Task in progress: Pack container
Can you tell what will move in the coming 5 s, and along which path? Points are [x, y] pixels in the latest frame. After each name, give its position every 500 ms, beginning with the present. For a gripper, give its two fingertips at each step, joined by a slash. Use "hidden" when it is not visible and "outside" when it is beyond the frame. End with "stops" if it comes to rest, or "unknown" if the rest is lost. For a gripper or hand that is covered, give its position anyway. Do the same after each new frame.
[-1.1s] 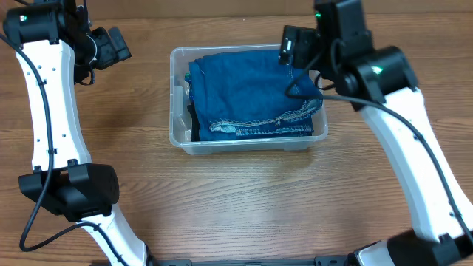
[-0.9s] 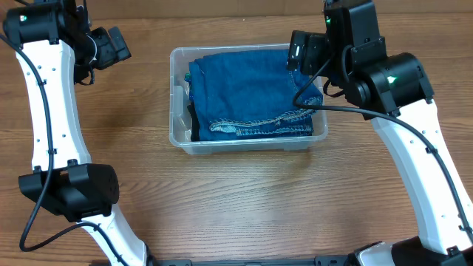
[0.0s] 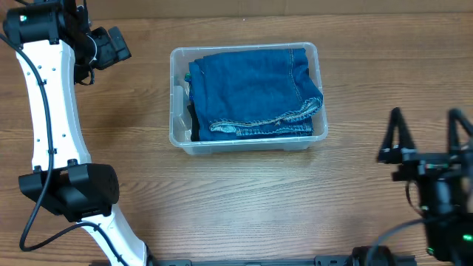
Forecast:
robot's left gripper: [90, 73]/[126, 53] [90, 73]/[126, 53] [90, 73]/[126, 53] [90, 73]/[126, 53] [83, 52]/[122, 36] [92, 66]/[139, 70] [120, 140]/[164, 146] [117, 156]/[159, 157] stops
robot's right gripper: [394, 109]/[452, 109] [333, 146]/[374, 136] [325, 154]/[363, 145] stops

